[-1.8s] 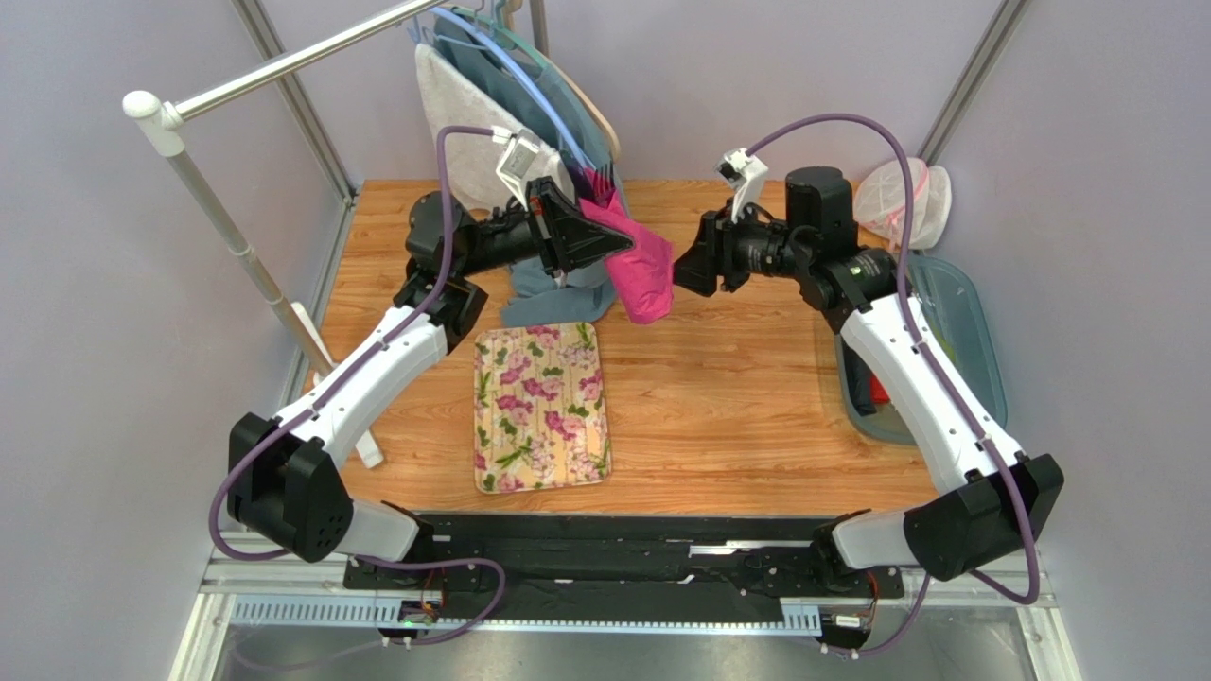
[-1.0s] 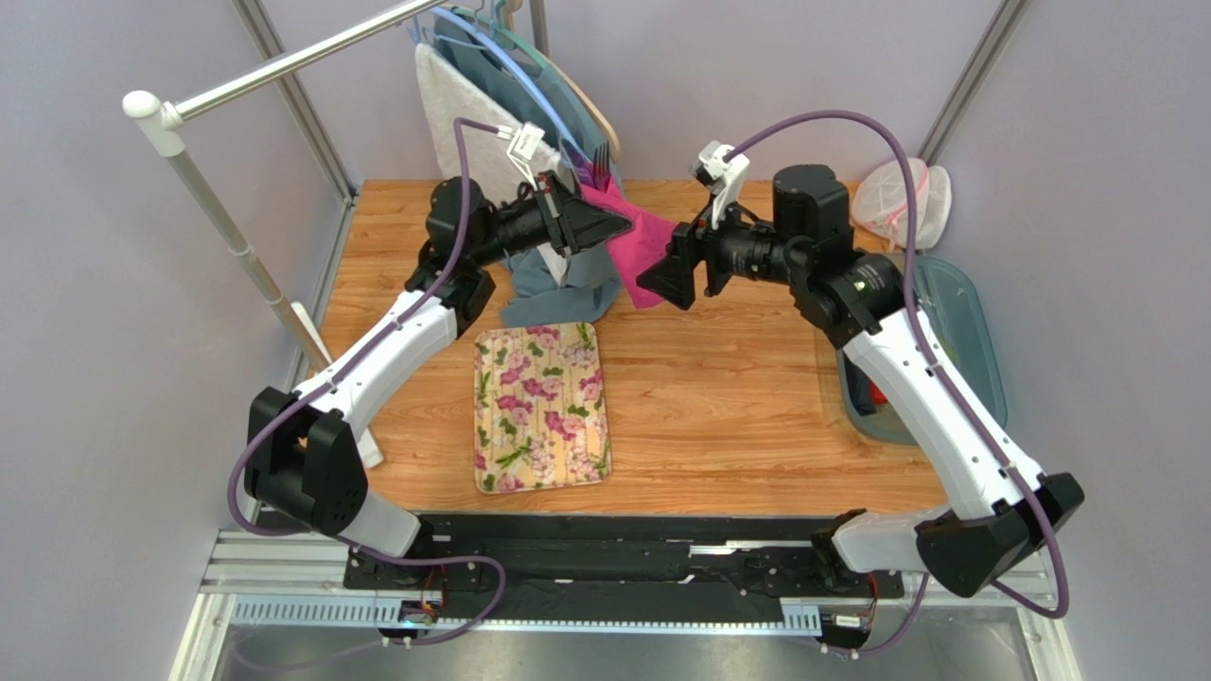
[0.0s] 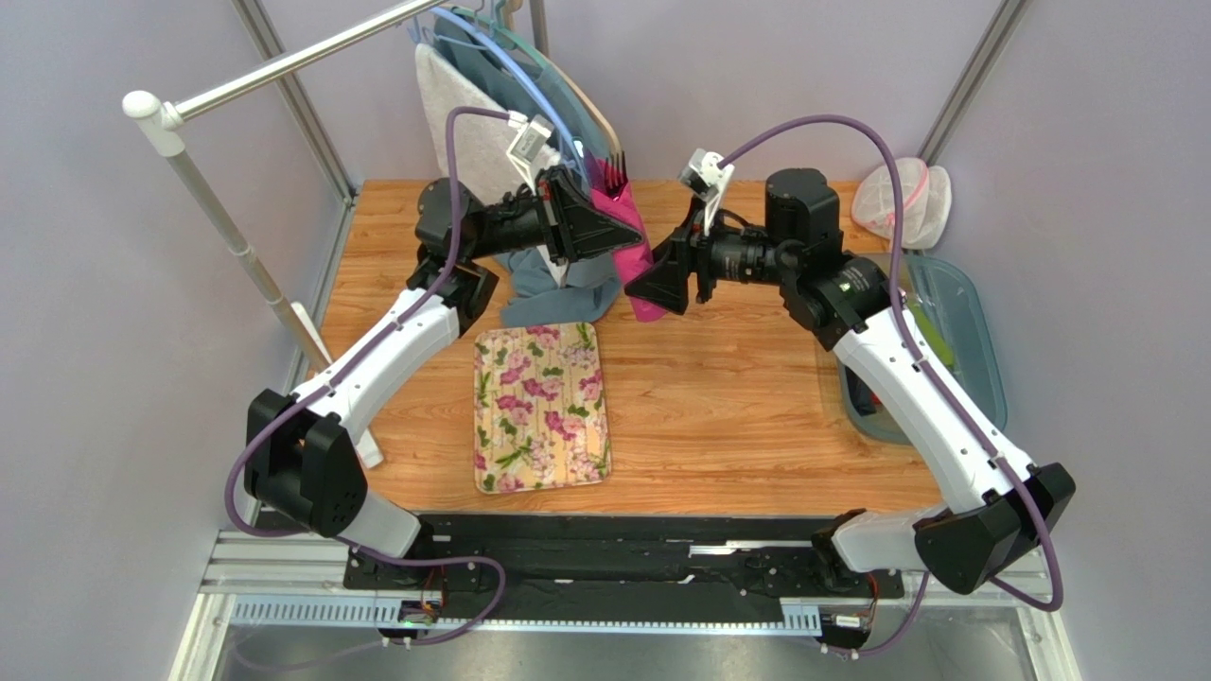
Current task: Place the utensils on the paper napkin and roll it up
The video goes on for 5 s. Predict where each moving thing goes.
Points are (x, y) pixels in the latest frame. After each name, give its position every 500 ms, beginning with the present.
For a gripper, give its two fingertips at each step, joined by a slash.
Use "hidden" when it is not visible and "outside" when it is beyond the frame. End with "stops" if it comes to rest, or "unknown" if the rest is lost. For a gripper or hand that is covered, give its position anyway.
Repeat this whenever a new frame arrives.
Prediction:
pink napkin roll with utensils: (628, 244) (630, 246) (632, 246) (632, 235) (631, 221) (632, 210) (632, 206) (633, 197) (626, 176) stops
robot's left gripper: (643, 233)/(643, 233) (645, 236)/(645, 236) (645, 235)/(645, 235) (630, 215)/(634, 232) (638, 216)/(638, 231) (647, 216)/(647, 220) (645, 211)/(645, 211) (645, 206)/(645, 206) (638, 182)/(638, 182) stops
robot's right gripper: (625, 288)/(640, 263) (621, 291)/(626, 279) (620, 288)/(620, 286) (623, 273)/(624, 271) (619, 265)/(620, 263) (619, 256)/(620, 254) (618, 256)/(623, 245) (617, 266)/(624, 249) (629, 282)/(653, 252) (628, 251)/(663, 215) (622, 254)/(623, 253)

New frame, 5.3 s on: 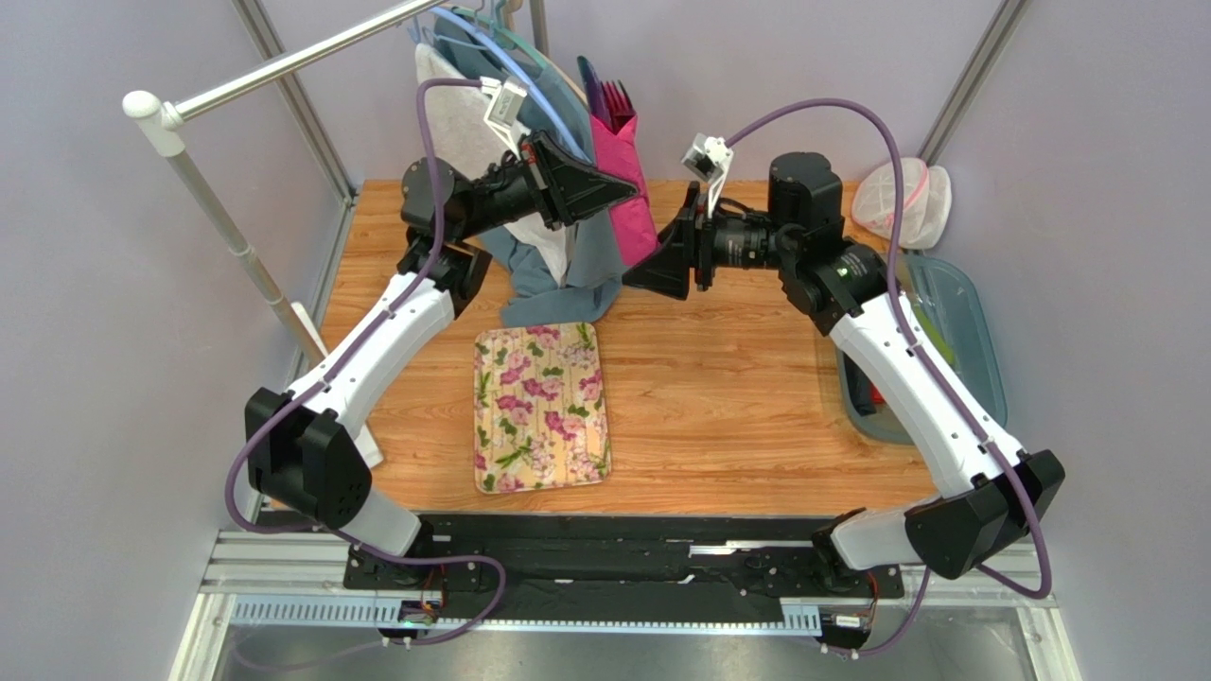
pink napkin roll with utensils: (623, 176) (628, 181) (630, 187) (635, 196) (639, 198) (634, 189) (636, 189) (639, 185) (641, 181) (640, 176) (640, 170)
robot's left gripper: (634, 183)/(634, 183) (639, 189)/(639, 189) (642, 194)/(642, 194) (649, 211)/(649, 211) (651, 211)/(651, 211) (647, 199)/(647, 199) (647, 199)/(647, 199) (649, 197)/(649, 197) (652, 192)/(652, 192) (652, 187)/(652, 187) (652, 180)/(652, 180)
robot's right gripper: (622, 277)/(631, 259) (639, 239)/(658, 217) (636, 237)/(646, 225) (649, 184)/(659, 173) (643, 179)/(645, 176) (650, 200)/(650, 200) (653, 217)/(660, 208) (656, 225)/(657, 223) (660, 262)/(660, 262) (654, 233)/(676, 215) (644, 227)/(660, 214)

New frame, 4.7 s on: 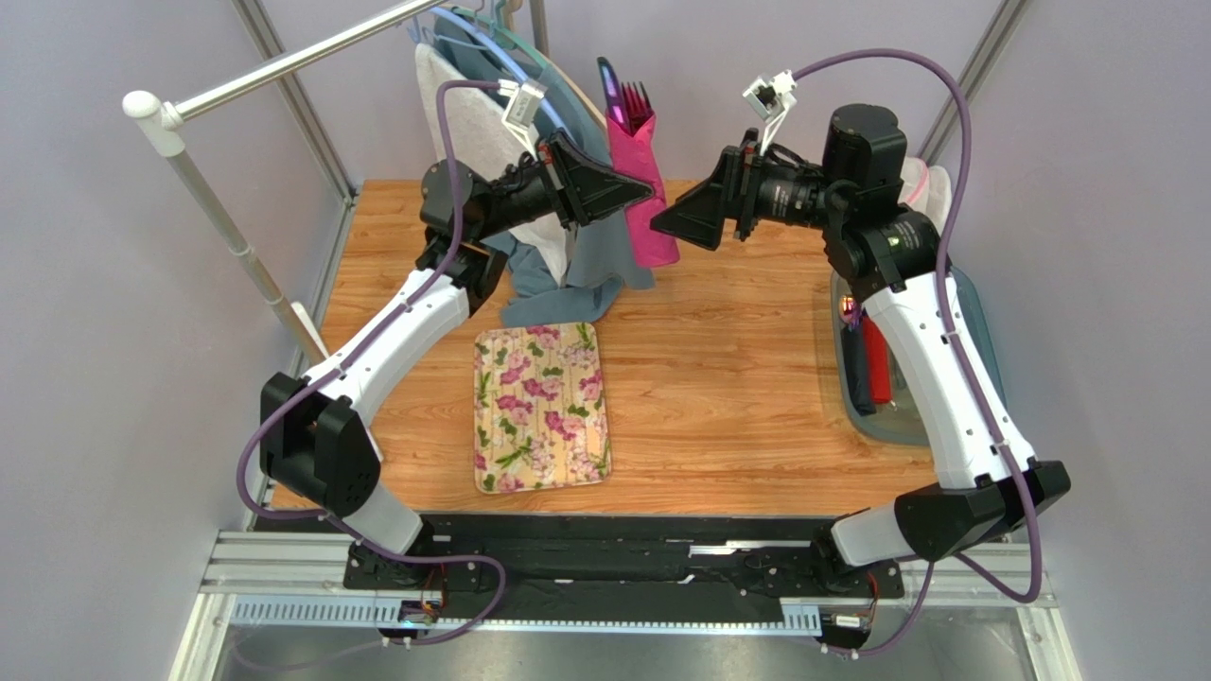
pink napkin roll with utensils: (640, 174) (640, 168) (640, 166) (665, 166) (744, 187) (860, 267) (903, 317) (913, 351) (917, 365) (905, 361) (899, 359)
robot's left gripper: (652, 185)/(652, 185) (652, 178)/(652, 178) (653, 177)/(653, 177) (653, 171)/(655, 180) (653, 183)/(657, 204) (658, 219)/(664, 249) (659, 229)/(664, 258) stops
robot's right gripper: (652, 220)/(675, 202) (640, 228)/(652, 217) (639, 226)/(639, 225) (659, 222)/(660, 221) (742, 242)/(744, 241) (853, 317)/(855, 317) (899, 361)/(901, 361) (908, 391)/(911, 392) (914, 401)/(916, 402) (900, 394)/(902, 395) (894, 394)/(896, 396)

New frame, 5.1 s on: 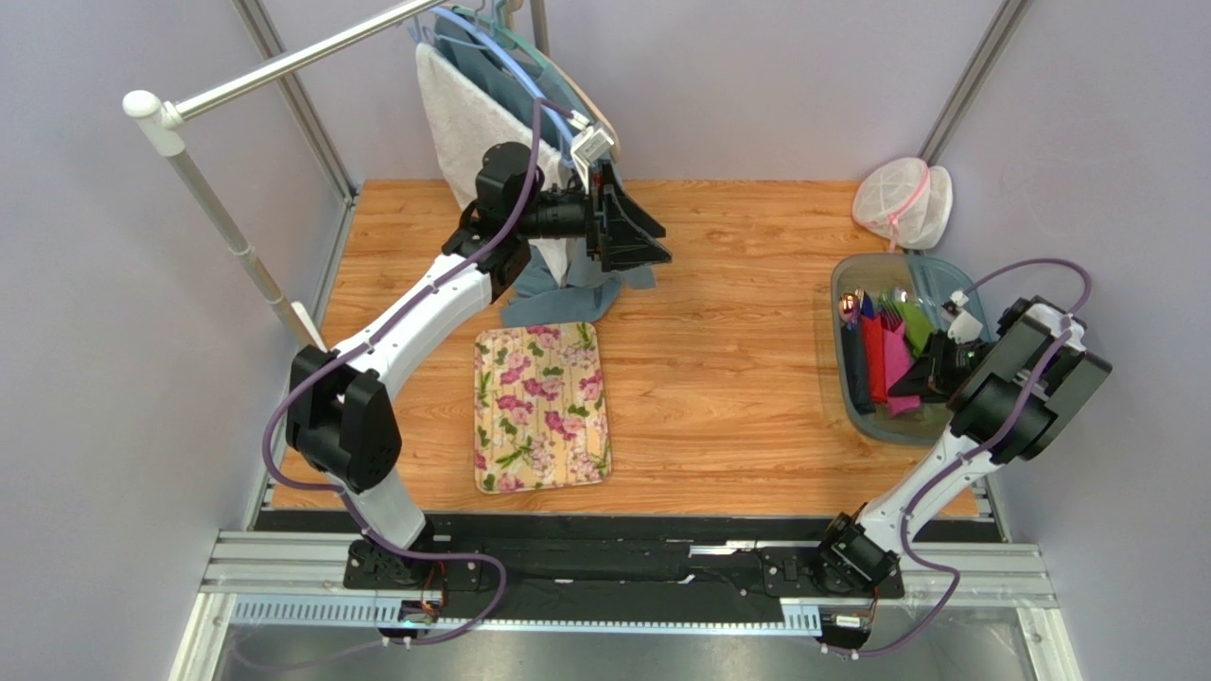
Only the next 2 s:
robot's left gripper: (665, 232)/(671, 255) (666, 231)/(673, 252) (667, 230)/(674, 250) (666, 226)/(675, 247) (630, 217)/(650, 236)
robot's right gripper: (893, 395)/(895, 396) (892, 397)/(898, 401) (889, 399)/(911, 414) (895, 375)/(933, 390) (882, 315)/(935, 316)

